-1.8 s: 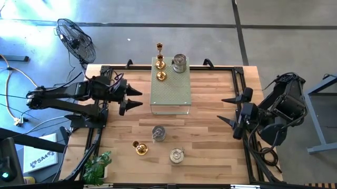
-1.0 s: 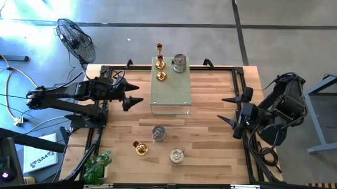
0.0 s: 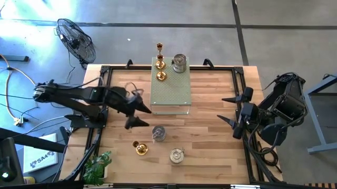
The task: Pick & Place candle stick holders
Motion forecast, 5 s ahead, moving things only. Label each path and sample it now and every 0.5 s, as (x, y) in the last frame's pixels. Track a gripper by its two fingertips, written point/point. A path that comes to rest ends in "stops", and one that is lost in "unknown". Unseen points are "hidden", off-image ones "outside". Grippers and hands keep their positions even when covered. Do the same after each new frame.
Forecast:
robot's left gripper: (151, 113)/(149, 125) (149, 115)/(154, 128) (150, 119)/(156, 132) (151, 121)/(157, 134) (152, 122)/(158, 135) (153, 124)/(159, 137) (154, 126)/(159, 139) (155, 126)/(160, 139) (156, 126)/(161, 139) (156, 127)/(161, 140) (157, 128)/(162, 142)
robot's right gripper: (216, 116)/(221, 101) (215, 121)/(218, 106) (209, 129)/(213, 114) (206, 134)/(209, 118) (201, 143)/(204, 127) (200, 145)/(203, 129) (197, 149)/(199, 133) (194, 155)/(197, 139) stops

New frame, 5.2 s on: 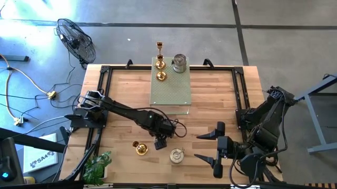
gray metal cup with long handle: (161, 135) (162, 135) (163, 136) (163, 136) (164, 137) (166, 138) (169, 138) stops
robot's left gripper: (158, 128)/(162, 142) (158, 130)/(162, 143) (159, 132)/(163, 145) (160, 133)/(164, 146) (160, 133)/(164, 146) (160, 137)/(164, 149) (163, 141)/(164, 144) (164, 142)/(164, 143) (164, 141)/(164, 141) (166, 137)/(166, 137) (166, 135)/(166, 135)

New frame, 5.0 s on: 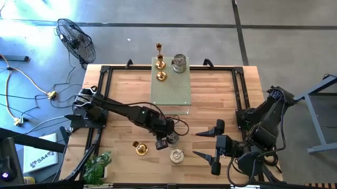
robot's left gripper: (166, 135)/(166, 135) (166, 133)/(166, 133) (166, 136)/(166, 136) (166, 139)/(166, 141) (167, 135)/(167, 144) (168, 129)/(169, 141) (170, 127)/(173, 138) (169, 129)/(172, 140) (168, 129)/(167, 142) (155, 124)/(150, 142) (139, 123)/(133, 140)

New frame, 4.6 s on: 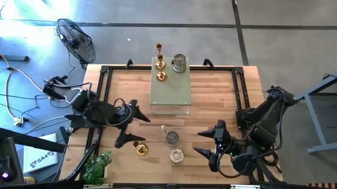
robot's left gripper: (150, 122)/(146, 140) (135, 124)/(128, 140) (134, 127)/(127, 143) stops
robot's right gripper: (194, 149)/(198, 135) (189, 149)/(193, 135) (182, 146)/(187, 134) (183, 139)/(189, 128) (181, 140)/(187, 126) (184, 145)/(192, 133) (180, 157)/(187, 148) (170, 152)/(177, 145) (158, 154)/(168, 141) (169, 155)/(180, 144) (174, 163)/(184, 151)

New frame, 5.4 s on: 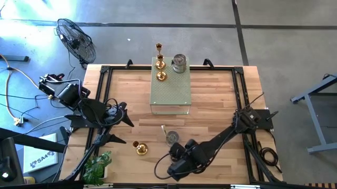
robot's right gripper: (173, 166)/(183, 153) (171, 167)/(181, 156) (173, 164)/(183, 153) (173, 162)/(182, 150) (172, 164)/(181, 151) (172, 164)/(181, 152) (168, 164)/(177, 152) (171, 162)/(179, 150) (173, 161)/(180, 150) (177, 154)/(185, 142) (179, 132)/(189, 121)

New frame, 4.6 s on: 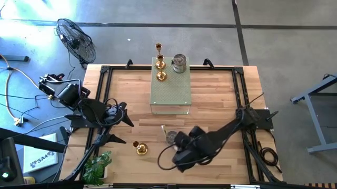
robot's right gripper: (178, 151)/(187, 139) (179, 127)/(189, 116) (178, 96)/(189, 87) (179, 79)/(189, 71) (176, 79)/(185, 71) (177, 79)/(186, 71) (176, 80)/(186, 71) (176, 77)/(186, 68) (186, 72)/(198, 64) (190, 99)/(202, 87) (193, 134)/(202, 116)

